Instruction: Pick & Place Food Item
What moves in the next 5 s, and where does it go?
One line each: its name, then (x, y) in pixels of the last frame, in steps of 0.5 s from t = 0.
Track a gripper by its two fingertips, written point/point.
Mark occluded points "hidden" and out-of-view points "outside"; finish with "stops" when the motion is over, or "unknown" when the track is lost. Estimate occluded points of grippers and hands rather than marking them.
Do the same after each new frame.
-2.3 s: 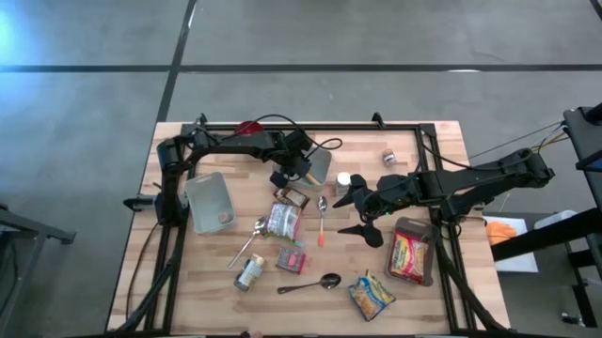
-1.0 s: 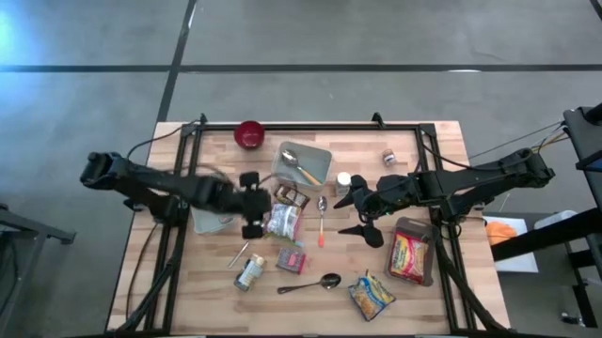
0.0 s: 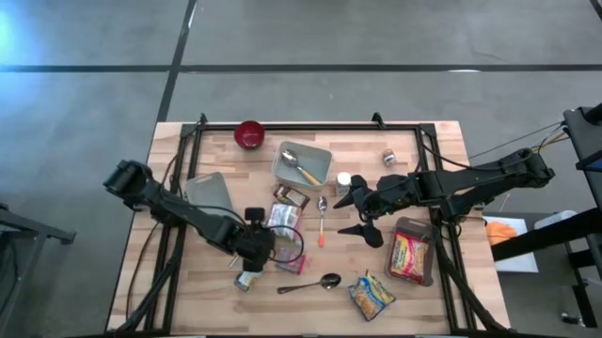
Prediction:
robot's left gripper: (268, 235)/(268, 241) (271, 233)/(271, 239) (268, 233)/(269, 239) (264, 230)/(267, 235) (269, 233)/(271, 238) (269, 232)/(272, 236) (270, 231)/(270, 232) (272, 230)/(272, 230) (280, 219)/(280, 219) (281, 212)/(281, 212) (281, 211)/(281, 211)
robot's right gripper: (338, 232)/(334, 209) (338, 232)/(334, 209) (338, 232)/(334, 209) (338, 232)/(334, 209) (338, 232)/(334, 209) (338, 232)/(334, 209) (338, 232)/(334, 210) (337, 231)/(333, 209) (329, 229)/(326, 205) (310, 229)/(312, 206) (303, 230)/(305, 208)

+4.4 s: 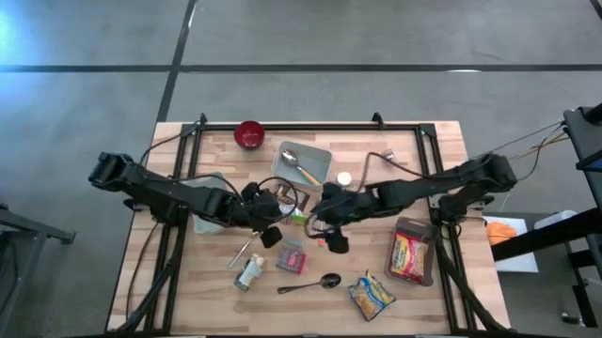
pink and green snack pouch: (289, 215) (289, 214) (290, 213) (290, 213) (292, 212) (301, 207) (328, 200) (363, 198) (387, 212) (399, 232) (406, 244)
robot's left gripper: (281, 213)/(281, 213) (281, 211)/(281, 211) (281, 209)/(281, 209) (282, 209)/(282, 209) (282, 210)/(282, 210) (275, 199)/(278, 209) (267, 182)/(272, 193) (267, 174)/(273, 184) stops
robot's right gripper: (312, 235)/(311, 212) (303, 229)/(305, 207) (302, 225)/(303, 213) (302, 219)/(302, 218) (303, 219)/(303, 219) (306, 212)/(306, 212) (337, 198)/(337, 198) (373, 192)/(373, 192) (399, 203)/(399, 203) (409, 224)/(409, 224) (414, 233)/(414, 233)

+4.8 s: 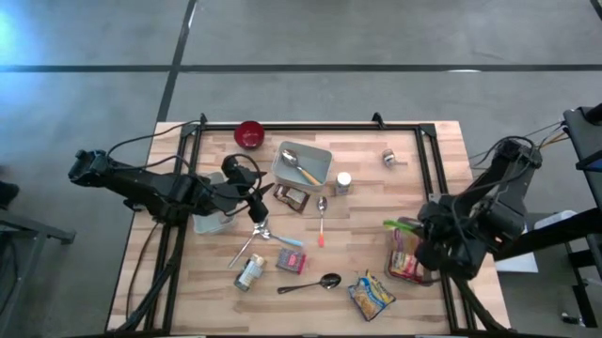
pink and green snack pouch: (405, 240) (407, 249) (409, 258) (411, 267) stops
robot's right gripper: (413, 231)/(413, 231) (416, 234)/(416, 234) (413, 232)/(413, 232) (415, 234)/(416, 234) (418, 240)/(418, 240) (410, 245)/(414, 239) (409, 268)/(413, 259) (419, 276)/(420, 274) (413, 285)/(415, 280) (410, 286)/(418, 271) (411, 279)/(420, 265)

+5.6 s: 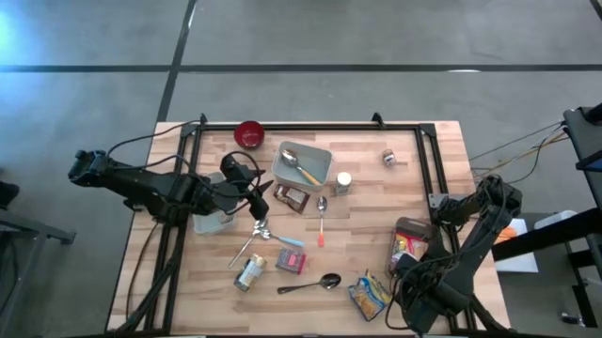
pink and green snack pouch: (412, 268) (413, 268) (416, 267) (417, 265) (420, 262) (422, 260) (422, 258) (421, 258) (417, 258) (413, 257) (411, 257)
robot's right gripper: (410, 278)/(419, 265) (415, 272)/(416, 270) (420, 266)/(420, 266) (419, 262)/(419, 262) (421, 251)/(421, 251) (431, 243)/(431, 243) (437, 243)/(437, 243) (427, 248)/(427, 248) (413, 250)/(413, 250) (407, 255)/(407, 255) (402, 260)/(402, 260)

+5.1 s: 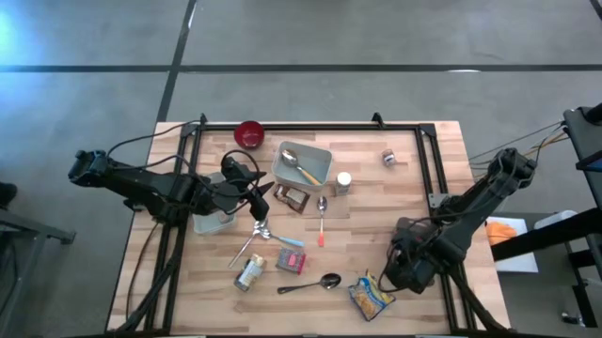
blue and yellow snack bag: (372, 296) (372, 296) (372, 296) (372, 296) (372, 296) (372, 296) (372, 296) (372, 296) (372, 295) (371, 291) (371, 284)
robot's right gripper: (400, 261)/(400, 261) (403, 260)/(403, 260) (400, 265)/(406, 257) (393, 273)/(398, 262) (377, 279)/(378, 266) (367, 288)/(366, 275) (362, 289)/(360, 275) (365, 289)/(363, 276) (367, 284)/(366, 278) stops

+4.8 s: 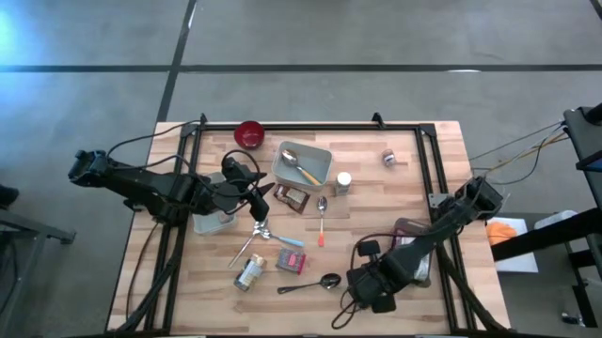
blue and yellow snack bag: (371, 288) (370, 278) (373, 267) (386, 259) (402, 256) (412, 257) stops
robot's right gripper: (368, 278)/(368, 278) (370, 273)/(370, 273) (375, 257)/(375, 257) (384, 252)/(384, 252) (416, 249)/(416, 249) (424, 259)/(424, 259) (420, 256)/(420, 256) (415, 245)/(415, 245) (415, 244)/(415, 244) (412, 248)/(413, 246) (408, 253)/(415, 242)

